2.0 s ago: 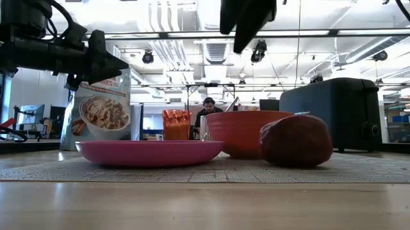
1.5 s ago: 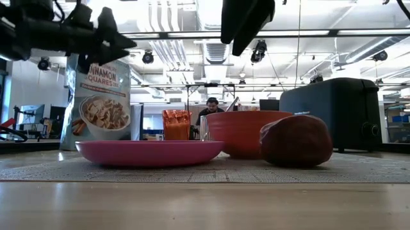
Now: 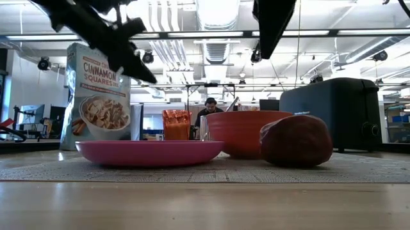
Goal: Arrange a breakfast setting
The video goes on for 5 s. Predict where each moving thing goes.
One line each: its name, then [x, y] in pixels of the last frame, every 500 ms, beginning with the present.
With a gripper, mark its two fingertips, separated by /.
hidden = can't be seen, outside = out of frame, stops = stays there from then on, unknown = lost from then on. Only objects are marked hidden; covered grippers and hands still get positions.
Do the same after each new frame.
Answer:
orange faceted cup: [176, 130] [176, 130] [175, 130] [174, 128] [161, 109] [157, 104] [166, 118] [170, 125] stops
robot's left gripper: [154, 80]/[155, 83] [163, 102]/[164, 107] [181, 115]/[181, 120] [178, 120]/[178, 121] [165, 104]/[165, 104] [153, 87]/[153, 87] [167, 102]/[167, 102] [168, 110]/[167, 110] [178, 92]/[173, 89] [180, 72]/[175, 67] [151, 47]/[145, 39]
robot's right gripper: [268, 45]/[268, 54] [260, 48]/[260, 52] [254, 48]/[254, 50] [254, 49]/[254, 51] [255, 49]/[254, 51] [254, 50]/[255, 52] [253, 49]/[254, 51] [251, 49]/[252, 51] [251, 49]/[251, 51] [250, 60]/[254, 59] [242, 76]/[248, 72]

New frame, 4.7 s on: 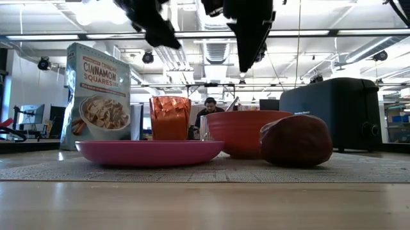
metal spoon: [220, 123] [220, 123] [220, 123] [220, 123] [220, 123] [220, 123] [219, 124] [218, 124] [214, 121] [208, 113] [201, 82]
clear ribbed glass: [212, 133] [212, 133] [212, 133] [212, 133] [212, 133] [212, 133] [212, 133] [211, 133] [204, 132] [193, 130] [186, 132]
robot's left gripper: [178, 47]/[172, 40] [147, 25]/[140, 15] outside outside outside [138, 0]/outside stops
robot's right gripper: [246, 67]/[250, 65] [235, 80]/[244, 77] [181, 60]/[190, 69] [173, 45]/[190, 67] [237, 80]/[227, 72] [242, 102]/[230, 92] [239, 107]/[230, 95] [239, 106]/[234, 99] [236, 104]/[235, 103] [231, 102]/[231, 101] [230, 75]/[229, 74]

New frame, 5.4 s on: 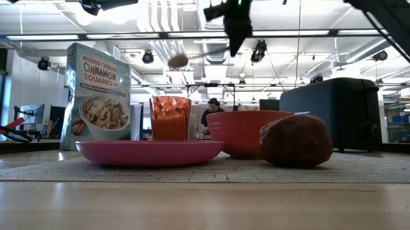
metal spoon: [197, 56] [217, 46] [244, 43] [301, 67] [306, 88] [324, 94] [325, 113] [326, 133] [334, 144] [342, 153] [347, 158]
robot's right gripper: [235, 55]/[235, 54] [243, 26]/[244, 27] [283, 36]/[285, 36] [342, 64]/[345, 64] [347, 77]/[350, 77] [364, 86]/[367, 86] [354, 126]/[357, 127] [351, 136]/[355, 138] [363, 142]/[372, 145] [368, 119]/[390, 128] [313, 8]/[308, 19]

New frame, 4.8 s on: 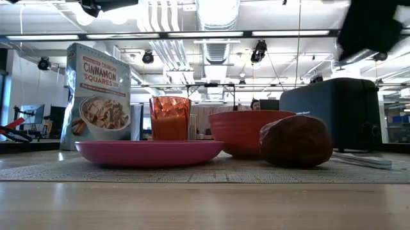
robot's left gripper: [137, 1]/outside [137, 1]/outside [137, 0]/outside [137, 1]/outside outside [138, 1]/outside [139, 24]/[137, 27] [115, 33]/[114, 31] [102, 43]/[100, 37] [102, 47]/[101, 42] [103, 49]/[102, 44]
robot's right gripper: [340, 35]/[340, 52] [315, 31]/[311, 37] [316, 48]/[314, 53] [318, 71]/[317, 76] [313, 72]/[313, 76] stops

